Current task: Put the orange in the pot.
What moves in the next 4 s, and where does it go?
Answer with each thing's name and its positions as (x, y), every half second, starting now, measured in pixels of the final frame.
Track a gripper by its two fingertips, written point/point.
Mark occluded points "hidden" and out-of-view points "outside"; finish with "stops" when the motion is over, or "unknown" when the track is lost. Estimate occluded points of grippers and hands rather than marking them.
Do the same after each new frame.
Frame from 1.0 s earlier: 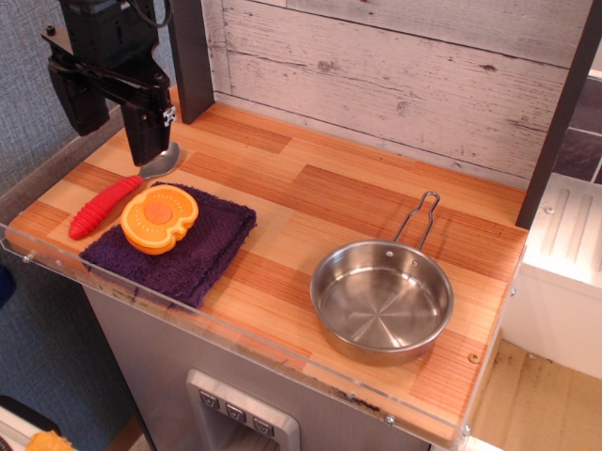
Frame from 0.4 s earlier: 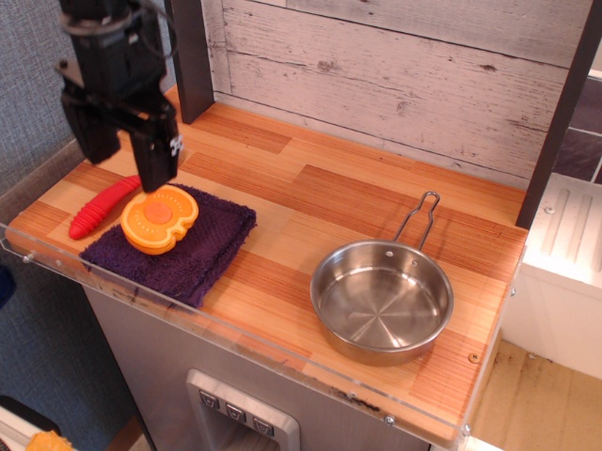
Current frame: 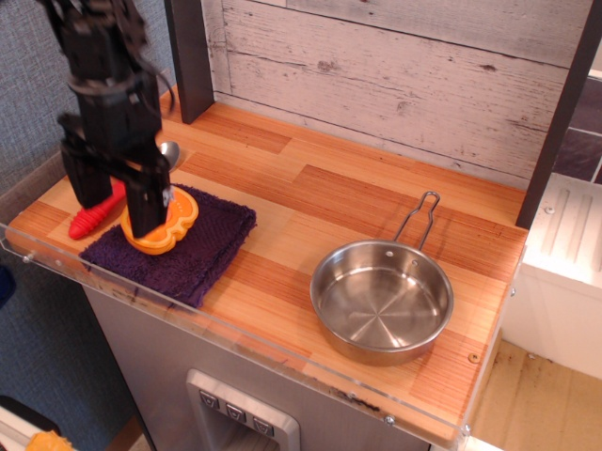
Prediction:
orange toy fruit half: (159, 220) (167, 225) (167, 223) (207, 204) (316, 223) (345, 254) (357, 287) (366, 304) (364, 304)
black robot gripper: (96, 201)/(149, 231) (119, 218)/(167, 248) (131, 225)/(167, 247) (173, 205)/(204, 228) (283, 225)/(300, 252) (318, 242)/(326, 273) (298, 211)/(312, 255) (233, 163)/(265, 210) (174, 158)/(235, 193)

